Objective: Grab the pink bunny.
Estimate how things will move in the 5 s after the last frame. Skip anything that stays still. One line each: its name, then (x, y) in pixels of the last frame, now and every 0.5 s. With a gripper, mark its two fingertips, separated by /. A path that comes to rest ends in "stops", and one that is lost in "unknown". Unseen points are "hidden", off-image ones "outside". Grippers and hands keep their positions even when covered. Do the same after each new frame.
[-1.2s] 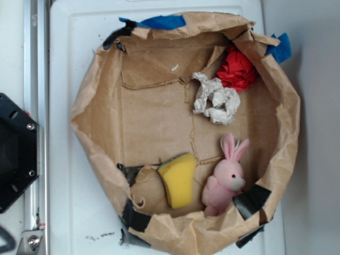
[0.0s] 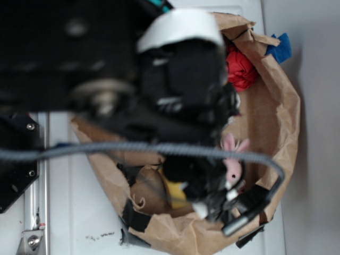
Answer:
pink plush bunny: (225, 180) (225, 180) (225, 180) (225, 180) (225, 180) (225, 180) (225, 181) (228, 183) (230, 184) (231, 185) (222, 173)
yellow sponge: (178, 180) (178, 180) (178, 180) (178, 180) (178, 180) (178, 180) (178, 180) (184, 188) (189, 194) (193, 194) (189, 192)
robot's right gripper: (167, 137)/(204, 197) (176, 131)/(217, 184) (183, 130)/(220, 181) (198, 108)/(229, 150) (187, 119)/(210, 162) (195, 145)/(217, 189) (198, 156)/(222, 200) (201, 170)/(223, 214) (215, 182)/(238, 227) (223, 186)/(243, 221) (219, 171)/(236, 198)

